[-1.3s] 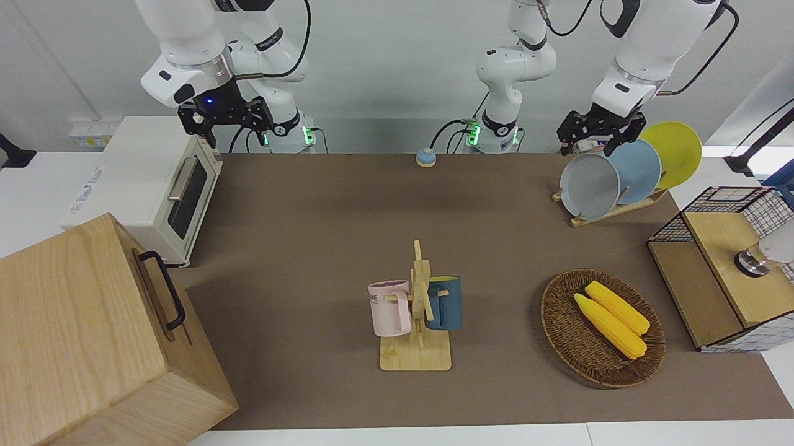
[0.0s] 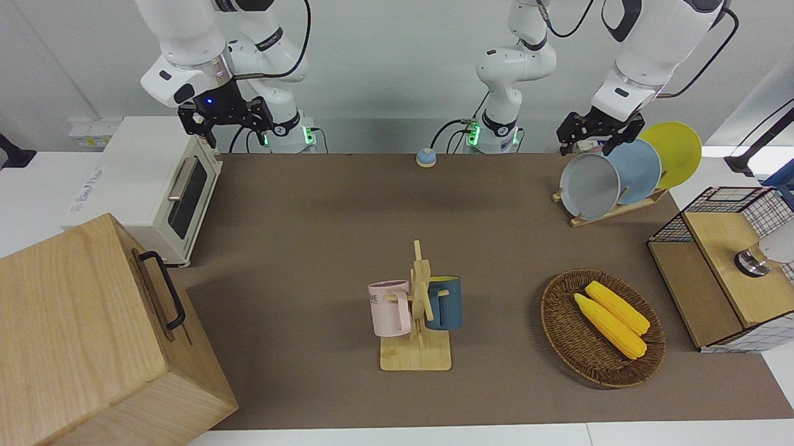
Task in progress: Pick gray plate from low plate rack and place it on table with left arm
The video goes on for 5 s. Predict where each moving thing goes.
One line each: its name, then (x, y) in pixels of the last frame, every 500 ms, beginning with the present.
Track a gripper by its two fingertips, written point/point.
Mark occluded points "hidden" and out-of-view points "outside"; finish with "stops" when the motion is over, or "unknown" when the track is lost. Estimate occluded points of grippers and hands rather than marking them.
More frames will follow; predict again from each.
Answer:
gray plate: (589, 186) (589, 186) (589, 186) (589, 186) (589, 186) (589, 186) (589, 186) (589, 186) (589, 186) (596, 180) (601, 172)
robot's left gripper: (564, 152)/(603, 152) (561, 150)/(599, 149) (559, 142)/(595, 141) (574, 145)/(609, 141) (594, 151)/(628, 142) (599, 162)/(632, 151) (596, 170)/(628, 159) (595, 172)/(625, 162) (607, 173)/(612, 171) (609, 172)/(613, 170) (624, 153)/(628, 152)

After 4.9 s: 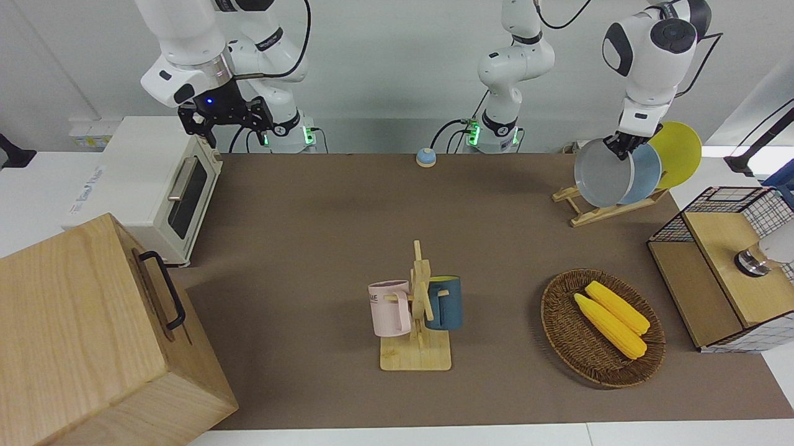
gray plate: (603, 172) (589, 171) (569, 171) (529, 179) (516, 187) (507, 195) (500, 201) (496, 205) (493, 210) stops
robot's left gripper: (622, 156)/(626, 154) (624, 145)/(628, 143) (590, 157)/(595, 157) (553, 172)/(557, 172) (540, 183)/(543, 184) (530, 193)/(533, 194) (520, 199)/(523, 200) (515, 196)/(532, 202) (516, 195)/(536, 203) (537, 185)/(566, 191) (553, 162)/(589, 163)

